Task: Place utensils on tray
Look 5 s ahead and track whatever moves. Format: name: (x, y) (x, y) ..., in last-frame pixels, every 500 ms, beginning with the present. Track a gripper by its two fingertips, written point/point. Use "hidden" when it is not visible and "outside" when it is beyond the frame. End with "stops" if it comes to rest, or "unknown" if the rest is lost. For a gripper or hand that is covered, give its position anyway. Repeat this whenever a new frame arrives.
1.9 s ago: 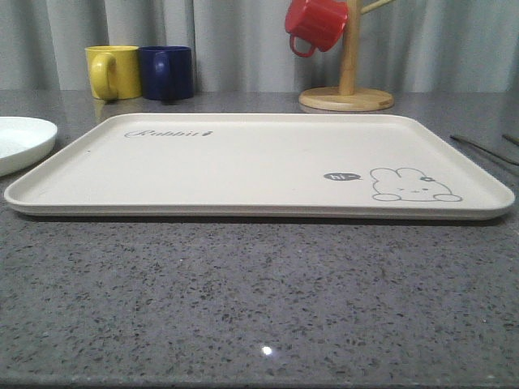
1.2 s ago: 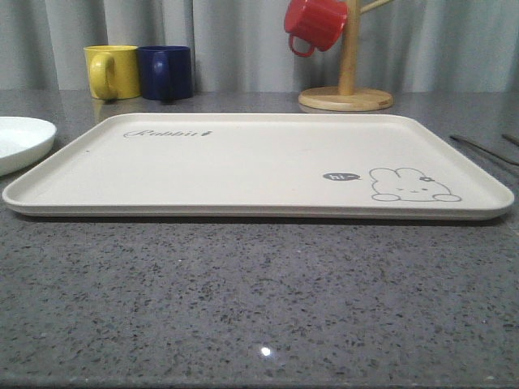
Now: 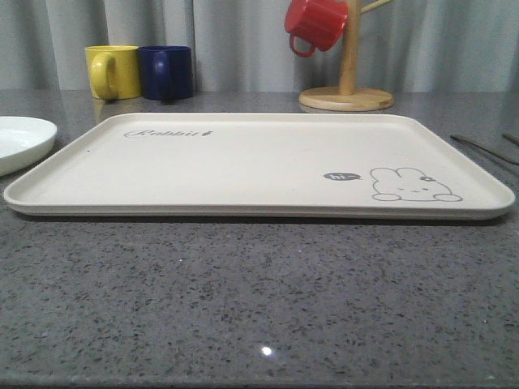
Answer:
white plate: (22, 143) (22, 143) (22, 143) (22, 143) (19, 143) (33, 87) (47, 31) (187, 73) (190, 143) (190, 154) (190, 154)
robot's left gripper: outside outside outside outside outside outside outside (72, 1)/(73, 1) (90, 72)/(91, 72) (86, 83)/(98, 80) (62, 21)/(99, 9)

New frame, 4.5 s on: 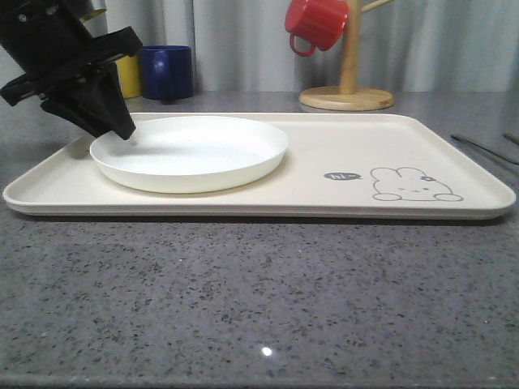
robot's left gripper: (86, 83)/(98, 80) (62, 21)/(99, 9) outside outside outside outside outside stops
robot's right gripper: outside outside outside outside outside outside outside outside outside outside (492, 93)/outside

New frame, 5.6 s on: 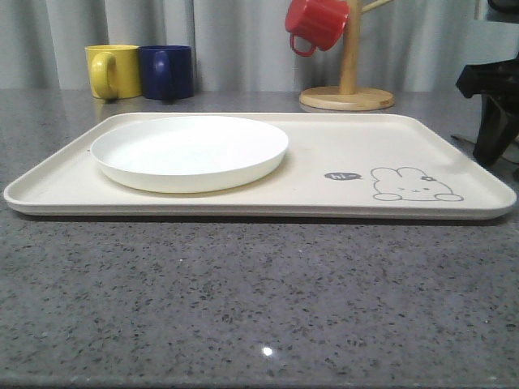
metal fork: (488, 151) (487, 136) (483, 115) (448, 91) (366, 136) (339, 154) (337, 158) (335, 163) stops
robot's right gripper: (478, 144)/outside (496, 147)/(503, 147) (492, 88)/(498, 89) (411, 61)/(418, 62) (335, 107)/(341, 108) (318, 129)/(324, 130) (309, 138)/(324, 140) (309, 109)/(340, 115) (477, 45)/(515, 47) outside outside

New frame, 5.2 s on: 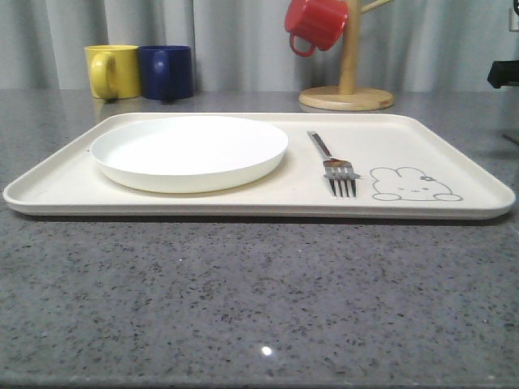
metal chopsticks: (512, 139) (514, 114) (501, 94) (428, 108) (385, 164) (383, 170) (378, 171) (374, 171) stops
robot's right gripper: outside outside outside (384, 67)/(393, 70) (360, 128)/(369, 129) (352, 136)/(372, 140) (369, 108)/(401, 114) outside outside outside outside

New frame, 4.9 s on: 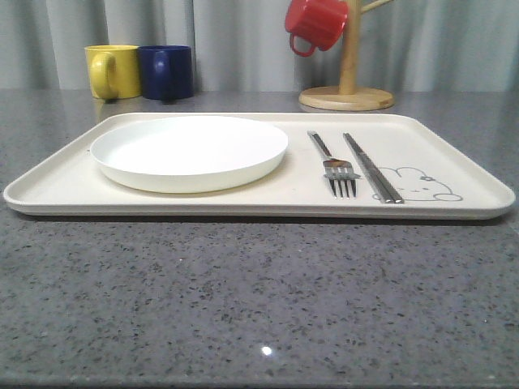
metal spoon: hidden hidden (471, 98) (429, 163) (427, 166) (424, 170) stops
robot's right gripper: outside outside (420, 80)/(426, 82) (397, 129)/(403, 130) (395, 135)/(403, 136) (384, 131)/(411, 135) (465, 19)/(496, 19) outside outside outside outside

